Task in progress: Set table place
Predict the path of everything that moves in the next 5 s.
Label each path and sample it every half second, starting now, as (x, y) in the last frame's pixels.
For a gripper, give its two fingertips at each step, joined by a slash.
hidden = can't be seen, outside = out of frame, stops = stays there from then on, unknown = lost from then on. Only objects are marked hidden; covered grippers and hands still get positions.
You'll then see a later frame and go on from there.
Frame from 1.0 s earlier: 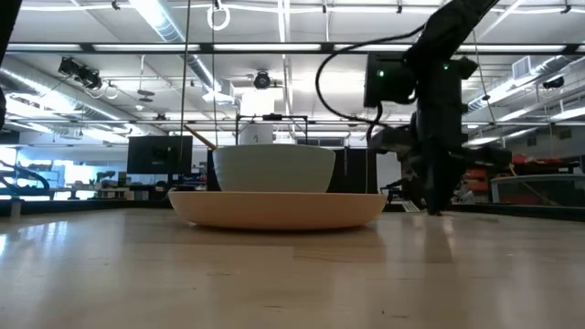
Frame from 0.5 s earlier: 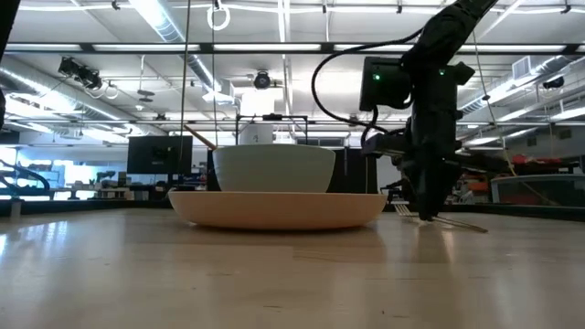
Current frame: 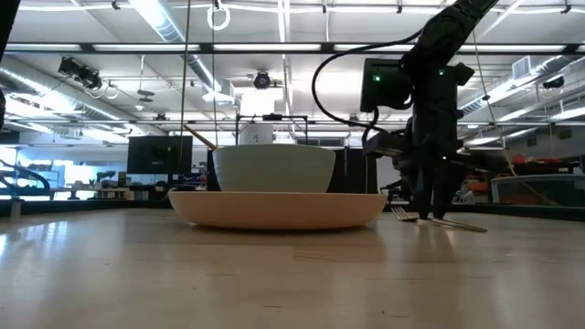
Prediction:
robot's left gripper: outside outside outside outside outside (124, 9)/(124, 8) (136, 49)/(135, 48) (144, 75)/(144, 75) (145, 77)/(142, 73) (145, 72)/(142, 68) (145, 71)/(142, 67)
robot's right gripper: (426, 216)/(439, 218) (408, 132)/(409, 132) outside outside outside (436, 28)/(436, 28) (447, 54)/(447, 54) (454, 53)/(454, 53) (453, 55)/(449, 58) (463, 37)/(459, 40) outside

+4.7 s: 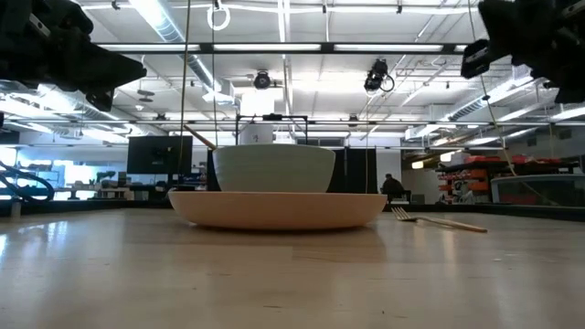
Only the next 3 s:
robot's right gripper: (483, 6)/(478, 9) outside stops

